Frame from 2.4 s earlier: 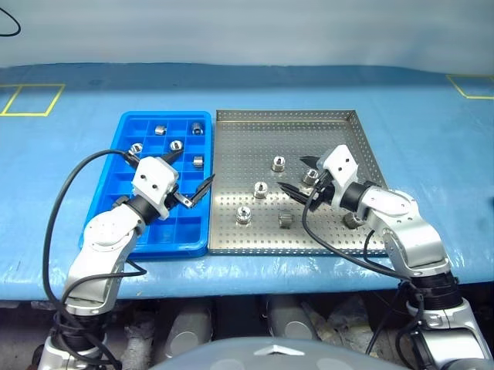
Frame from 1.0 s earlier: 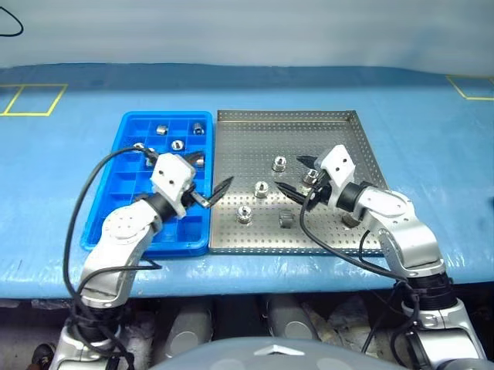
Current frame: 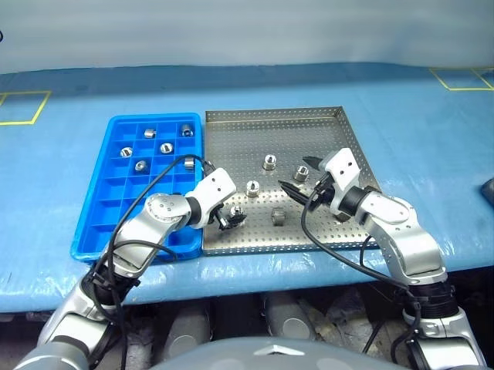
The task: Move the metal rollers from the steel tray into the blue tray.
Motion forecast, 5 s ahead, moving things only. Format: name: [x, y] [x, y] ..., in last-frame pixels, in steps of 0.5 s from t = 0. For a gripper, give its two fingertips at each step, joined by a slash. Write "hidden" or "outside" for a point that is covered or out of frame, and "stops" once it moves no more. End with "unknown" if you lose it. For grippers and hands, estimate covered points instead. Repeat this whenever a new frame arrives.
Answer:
metal roller: [237, 213] [234, 213] [230, 213] [229, 212] [206, 186] [142, 167] [130, 171] [127, 177] [122, 183] [110, 190] [107, 193]
metal roller: [252, 189] [250, 188] [246, 188] [245, 188] [246, 188] [259, 189] [264, 189] [261, 189] [256, 189] [247, 188] [243, 186]
metal roller: [269, 162] [266, 162] [262, 161] [260, 161] [262, 161] [277, 162] [282, 163] [279, 163] [274, 163] [263, 161] [260, 160]
metal roller: [302, 173] [298, 173] [294, 171] [293, 171] [293, 172] hidden hidden hidden [306, 175] [295, 171] [292, 170]
metal roller: [343, 214] [339, 212] [335, 209] [334, 209] hidden hidden hidden hidden [345, 216] [332, 209] [332, 209]
left gripper: [230, 196]/[247, 216] [230, 201]/[246, 222] [229, 206]/[241, 219] [229, 207]/[239, 217] [206, 178]/[220, 189] [143, 161]/[155, 167] [129, 165]/[141, 171] [178, 165]/[193, 177] [239, 161]/[259, 183] [239, 173]/[255, 192] [240, 179]/[252, 191]
right gripper: [302, 158]/[278, 180] [302, 159]/[277, 180] [302, 158]/[277, 180] [301, 157]/[276, 178] [286, 163]/[264, 188] [263, 167]/[245, 198] [257, 167]/[240, 200] [271, 163]/[253, 194] [289, 158]/[269, 187] [303, 160]/[278, 186] [303, 160]/[277, 186]

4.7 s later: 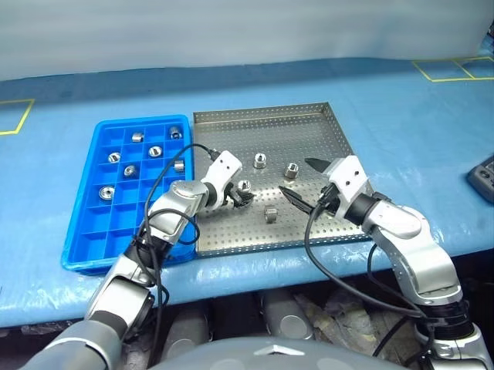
metal roller: [107, 193] [107, 193] hidden hidden [131, 179] [132, 178] [123, 182] [99, 197] [82, 209] stops
metal roller: [244, 188] [242, 185] [206, 178] [160, 179] [118, 214] [110, 228] [105, 235] [86, 254] [74, 268] stops
metal roller: [260, 160] [260, 160] [262, 160] [267, 161] [283, 164] [284, 164] [277, 163] [256, 160] [240, 159] stops
metal roller: [271, 214] [271, 214] [272, 215] [273, 216] hidden hidden [283, 218] [267, 214] [256, 212] stops
metal roller: [292, 170] [292, 170] [293, 170] [299, 171] [316, 177] [316, 178] [309, 176] [287, 170] [272, 166] stops
metal roller: [332, 209] [332, 209] hidden hidden hidden hidden hidden [330, 205] [318, 196] stops
left gripper: [240, 178]/[255, 195] [240, 180]/[251, 189] [204, 173]/[217, 182] [158, 174]/[173, 183] [114, 209]/[132, 215] [124, 211]/[142, 217] [208, 170]/[229, 184] [249, 156]/[267, 173] [239, 152]/[253, 162] [236, 151]/[250, 159] [239, 153]/[253, 160]
right gripper: [304, 160]/[279, 186] [302, 160]/[276, 187] [283, 166]/[262, 194] [263, 172]/[247, 203] [252, 175]/[239, 209] [259, 173]/[245, 206] [294, 165]/[272, 194] [319, 162]/[291, 188] stops

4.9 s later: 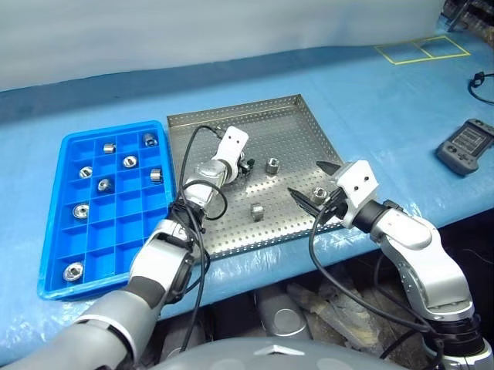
metal roller: [81, 210] [79, 212] [76, 214] [101, 199] [126, 183] [128, 181] [124, 183] [120, 185] stops
metal roller: [240, 159] [242, 158] [201, 129] [169, 159] [137, 188] [131, 199] [132, 206] [133, 213] stops
metal roller: [257, 211] [256, 211] [254, 211] hidden hidden hidden hidden [283, 217] [282, 215] [283, 213] [275, 196]
metal roller: [272, 166] [270, 166] [266, 165] [289, 170] [311, 175] [313, 176] [309, 175] [305, 174] stops
metal roller: [319, 195] [316, 194] [313, 193] hidden hidden hidden hidden hidden [350, 210] [350, 210] hidden
left gripper: [239, 153]/[254, 160] [240, 153]/[251, 159] [200, 124]/[211, 131] [166, 153]/[182, 159] [133, 182]/[153, 186] [145, 186]/[167, 196] [177, 183]/[200, 201] [210, 180]/[233, 206] [219, 180]/[242, 207] [218, 180]/[241, 208] [205, 182]/[228, 207]
right gripper: [316, 163]/[288, 187] [316, 163]/[288, 187] [302, 165]/[277, 192] [277, 170]/[258, 201] [253, 175]/[239, 211] [257, 178]/[244, 213] [272, 181]/[258, 214] [288, 184]/[272, 215] [290, 198]/[276, 224] [286, 205]/[277, 218] [280, 189]/[269, 203]

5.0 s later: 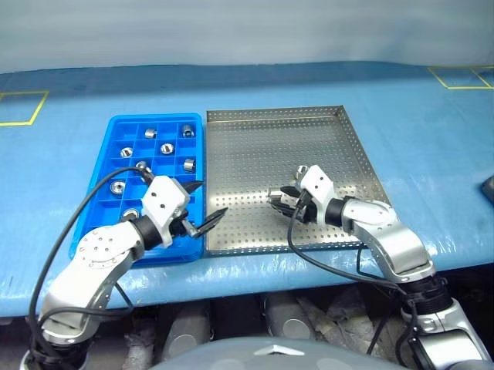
metal roller: [117, 187] [127, 182] [137, 176] [139, 173] hidden [123, 182] [121, 183] [122, 182] [127, 180] [132, 177] [136, 175]
metal roller: [130, 216] [138, 210] [146, 205] [147, 203] hidden hidden hidden hidden hidden [143, 206] [145, 204]
metal roller: [275, 196] [235, 185] [195, 174] [182, 175] [182, 178] hidden hidden hidden hidden [174, 180] [177, 179]
metal roller: [302, 173] [311, 177] [320, 181] [323, 182] hidden [307, 177] [305, 175] [300, 175] [262, 180] [224, 184] [193, 200]
metal roller: hidden hidden [367, 227] [365, 227] [370, 229] [353, 217] [350, 215] hidden hidden [361, 224] [362, 225]
left gripper: [205, 182]/[228, 207] [173, 185]/[202, 206] [141, 188]/[175, 205] [128, 189]/[165, 204] [165, 160]/[197, 182] [206, 159]/[234, 180] [213, 156]/[240, 180] [204, 160]/[230, 183] [161, 175]/[192, 195] [118, 190]/[153, 207] [96, 199]/[133, 215]
right gripper: [280, 189]/[269, 203] [239, 178]/[230, 193] [199, 168]/[191, 183] [186, 160]/[175, 180] [231, 119]/[214, 143] [307, 149]/[288, 155] [313, 163]/[294, 169] [303, 170]/[288, 179] [265, 173]/[251, 186] [227, 177]/[215, 193] [194, 188]/[185, 211]

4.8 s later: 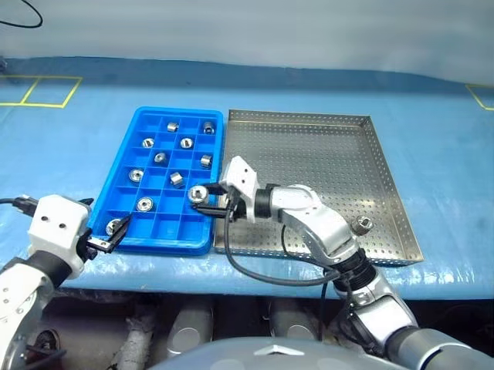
metal roller: [136, 176] [136, 175] [137, 174] hidden [105, 192] [93, 200] [86, 205] [88, 203] [90, 203] [94, 198] [115, 186]
metal roller: [114, 227] [115, 226] [116, 225] hidden [90, 248] [80, 259] [74, 266] [75, 264] [76, 263] hidden hidden
metal roller: [145, 204] [145, 204] [146, 203] hidden [118, 220] [108, 229] [101, 234] [103, 232] [105, 231] hidden hidden
metal roller: [177, 180] [177, 179] [177, 178] [177, 179] [160, 186] [138, 195] [132, 199] [134, 197] [135, 197] hidden hidden
metal roller: [198, 195] [186, 208] [174, 221] [169, 228] hidden hidden hidden hidden hidden [140, 248] [154, 239]
metal roller: [362, 225] [363, 226] [363, 227] hidden [337, 207] [328, 204] [323, 200] [325, 198] [327, 197] [272, 174] [227, 180]
left gripper: [94, 199]/[131, 215] [100, 200]/[136, 216] [105, 201]/[141, 216] [152, 183]/[183, 200] [213, 170]/[239, 191] [241, 173]/[262, 197] [243, 175]/[264, 200] [239, 176]/[261, 200] [237, 175]/[259, 199] [179, 181]/[207, 198] [143, 193]/[175, 207]
right gripper: [200, 186]/[191, 207] [185, 191]/[174, 217] [170, 196]/[157, 227] [230, 166]/[211, 192] [312, 170]/[287, 184] [340, 193]/[316, 202] [337, 194]/[314, 203] [330, 190]/[309, 198] [330, 190]/[314, 197] [272, 166]/[260, 177] [225, 171]/[217, 185]

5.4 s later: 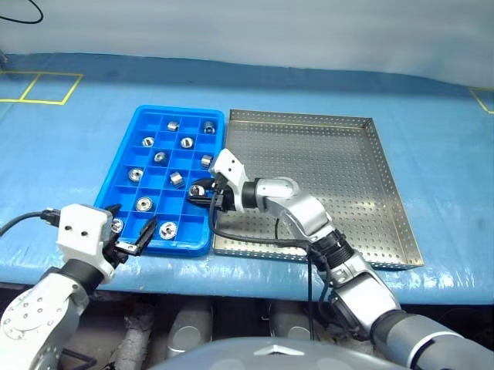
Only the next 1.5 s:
metal roller: [135, 175] [125, 180] [112, 187] [99, 195]
metal roller: [115, 226] [105, 234] [94, 243] [83, 254]
metal roller: [144, 204] hidden hidden [112, 224]
metal roller: [176, 180] [167, 183] [155, 187] [143, 191]
metal roller: [168, 230] [161, 235] [152, 241] [144, 247]
left gripper: [121, 204]/[156, 217] [150, 190]/[183, 204] [183, 173]/[213, 190] [210, 160]/[236, 180]
right gripper: [192, 183]/[187, 198] [227, 174]/[216, 191] [269, 163]/[252, 182] [299, 153]/[276, 174]

